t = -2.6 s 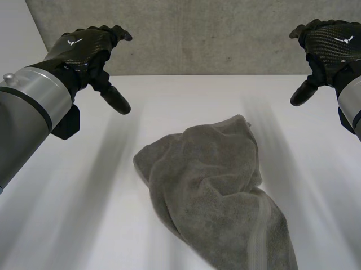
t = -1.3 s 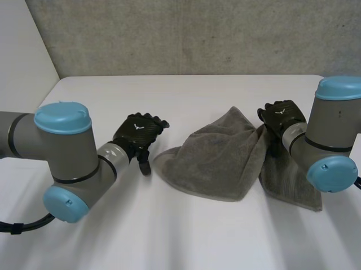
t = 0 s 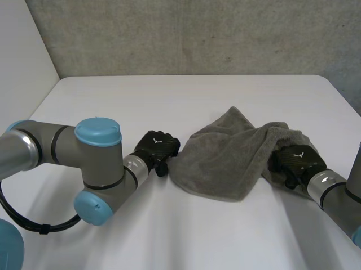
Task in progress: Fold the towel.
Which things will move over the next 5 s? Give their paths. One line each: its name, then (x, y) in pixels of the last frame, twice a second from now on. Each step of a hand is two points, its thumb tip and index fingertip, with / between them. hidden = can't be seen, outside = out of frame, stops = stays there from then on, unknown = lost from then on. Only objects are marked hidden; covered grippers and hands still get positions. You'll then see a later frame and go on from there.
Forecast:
grey towel: (238, 159) (212, 137) (179, 144) (166, 157) (166, 157) (166, 157) (166, 157) (166, 157) (165, 157) stops
left robot hand: (163, 173)/(174, 155) (124, 109)/(134, 87) (87, 119)/(99, 102) (84, 159)/(94, 142) (90, 168)/(95, 148) (94, 175)/(97, 151) (96, 177)/(99, 152) (98, 180)/(100, 152) stops
right robot hand: (290, 186)/(273, 167) (327, 109)/(311, 97) (307, 128)/(285, 99) (275, 173)/(251, 137) (270, 175)/(250, 147) (269, 171)/(253, 150) (276, 157)/(262, 140) (263, 165)/(251, 144) (237, 183)/(226, 157) (228, 175)/(218, 153) (214, 175)/(202, 154)

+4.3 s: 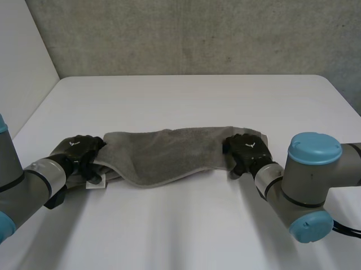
grey towel: (164, 156) (164, 156) (164, 156) (167, 168) (170, 168) (174, 166) (188, 157) (191, 128) (175, 68) (168, 68) (174, 124)
left robot hand: (98, 181)/(100, 153) (98, 182)/(100, 153) (92, 173)/(99, 148) (93, 169)/(107, 144) (97, 173)/(110, 149) (96, 171)/(109, 147) (86, 147)/(100, 125) (67, 106)/(79, 84) (70, 70)/(77, 49) (76, 87)/(79, 70) (80, 146)/(84, 132)
right robot hand: (234, 174)/(225, 152) (220, 175)/(209, 153) (227, 155)/(214, 134) (248, 181)/(231, 162) (258, 191)/(241, 156) (273, 168)/(258, 141) (295, 125)/(282, 107) (315, 95)/(291, 79) (281, 66)/(263, 47) (256, 88)/(241, 69) (256, 150)/(241, 130)

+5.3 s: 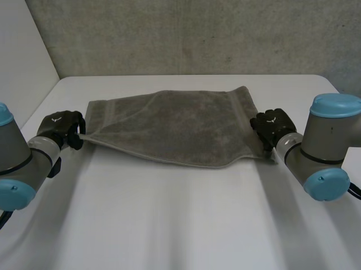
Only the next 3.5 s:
grey towel: (178, 127) (178, 127) (179, 117) (189, 159) (184, 162) (180, 154) stops
left robot hand: (78, 147)/(82, 133) (79, 149)/(83, 135) (77, 147)/(82, 132) (47, 201)/(67, 175) (75, 168)/(89, 148) (88, 154)/(97, 127) (91, 162)/(100, 120) (93, 169)/(101, 121)
right robot hand: (267, 152)/(254, 126) (268, 165)/(254, 130) (283, 134)/(273, 116) (341, 168)/(319, 152) (299, 154)/(278, 138) (271, 132)/(254, 110) (270, 144)/(252, 111) (285, 163)/(272, 129)

